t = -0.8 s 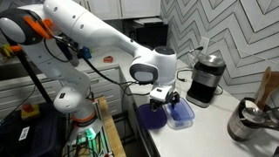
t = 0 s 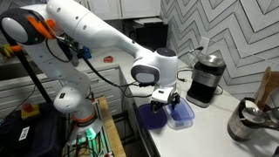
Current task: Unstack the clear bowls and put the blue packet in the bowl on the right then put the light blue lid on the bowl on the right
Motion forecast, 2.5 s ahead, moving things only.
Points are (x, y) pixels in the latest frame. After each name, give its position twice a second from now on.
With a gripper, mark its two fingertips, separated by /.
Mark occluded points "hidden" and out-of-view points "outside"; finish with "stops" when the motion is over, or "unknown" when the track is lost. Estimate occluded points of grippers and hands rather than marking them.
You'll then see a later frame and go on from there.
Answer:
gripper: (158, 115)/(172, 109) (156, 115)/(171, 110) (154, 115)/(169, 110) (152, 115)/(167, 110) (157, 114)/(171, 108) (160, 104)/(170, 95)

